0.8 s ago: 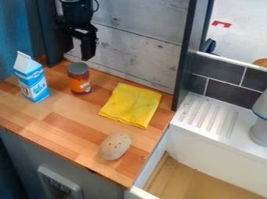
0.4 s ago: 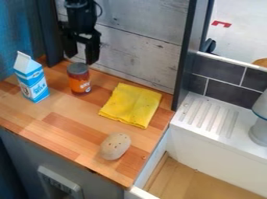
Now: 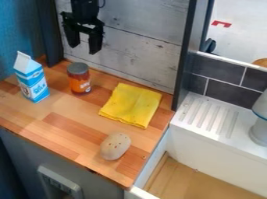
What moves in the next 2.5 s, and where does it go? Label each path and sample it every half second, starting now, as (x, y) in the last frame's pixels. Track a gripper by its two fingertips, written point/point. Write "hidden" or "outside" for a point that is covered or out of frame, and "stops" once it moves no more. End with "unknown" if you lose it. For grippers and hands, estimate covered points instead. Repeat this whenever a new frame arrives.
orange can with grey lid: (79, 79) (80, 80) (77, 84) (69, 94) (62, 98) (62, 98)
black robot gripper: (74, 47)/(94, 53) (74, 61)/(94, 68) (70, 74)/(91, 81) (58, 81)/(80, 88) (37, 73)/(62, 79) (26, 52)/(51, 57)

